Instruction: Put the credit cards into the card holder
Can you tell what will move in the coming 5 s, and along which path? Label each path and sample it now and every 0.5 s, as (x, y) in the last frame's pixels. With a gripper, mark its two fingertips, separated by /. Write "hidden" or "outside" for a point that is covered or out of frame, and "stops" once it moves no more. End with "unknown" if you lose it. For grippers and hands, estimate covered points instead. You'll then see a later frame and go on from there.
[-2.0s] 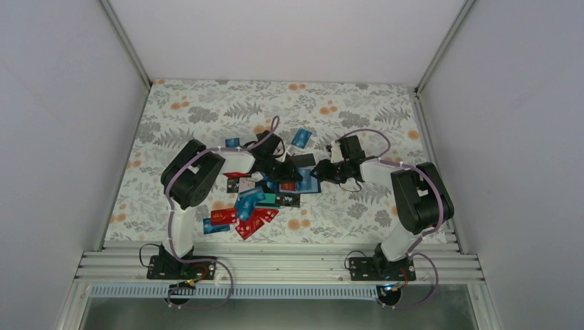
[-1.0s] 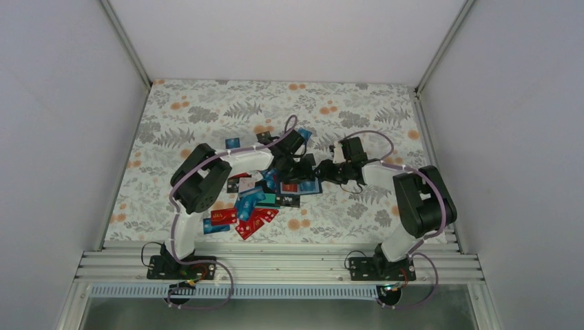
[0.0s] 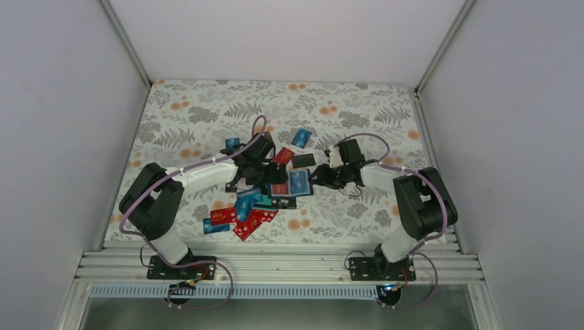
dark blue card holder: (291, 183) (291, 183) (292, 182) (294, 182) (297, 181) (303, 182) (304, 180) (303, 178) (303, 178) (306, 180) (307, 181)
robot's left gripper: (263, 179)/(288, 178) (265, 183)/(287, 182) (268, 182)/(288, 180) (271, 177)/(291, 174) (282, 171)/(302, 169) (297, 174)/(315, 173) (293, 161)/(310, 162) (256, 152)/(265, 152) (273, 166)/(279, 167) (289, 168)/(295, 169) (297, 172)/(303, 173)
robot's right gripper: (309, 179)/(317, 182) (309, 181)/(317, 183) (309, 182)/(317, 184) (309, 182)/(316, 184) (308, 182)/(316, 185) (309, 182)/(317, 184) (316, 170)/(324, 172) (322, 172)/(331, 174) (324, 179)/(332, 182) stops

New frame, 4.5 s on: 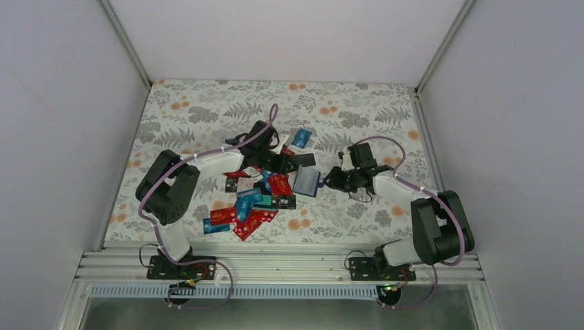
robot's left gripper: (291, 167)/(297, 168) (299, 172)/(304, 174) (306, 176)/(310, 177) (308, 177)/(309, 177) (309, 177)/(310, 178) (309, 177)/(310, 178) (310, 178)/(310, 178) (308, 177)/(309, 177) (307, 177)/(308, 177) (304, 176)/(305, 176) (296, 171)/(297, 171)
robot's right gripper: (324, 181)/(330, 182) (325, 180)/(330, 182) (327, 180)/(328, 180) (324, 176)/(325, 176) (318, 178)/(319, 178) (313, 181)/(314, 181) (312, 179)/(312, 180) (310, 179)/(311, 179) (309, 182)/(310, 182) (306, 182)/(307, 182) (299, 177)/(300, 178)

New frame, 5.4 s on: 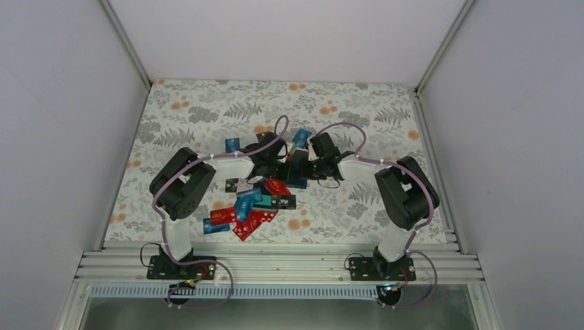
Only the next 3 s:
dark blue card holder: (297, 176) (291, 174) (293, 179) (295, 184) stops
robot's left gripper: (294, 175)/(296, 175) (285, 172)/(289, 173) (281, 172)/(288, 173) (283, 176)/(288, 177) stops
robot's right gripper: (299, 178)/(300, 178) (293, 177)/(294, 177) (295, 182)/(296, 182) (292, 188)/(299, 188) (287, 188)/(298, 188) (295, 189)/(305, 191) (307, 181)/(313, 182)

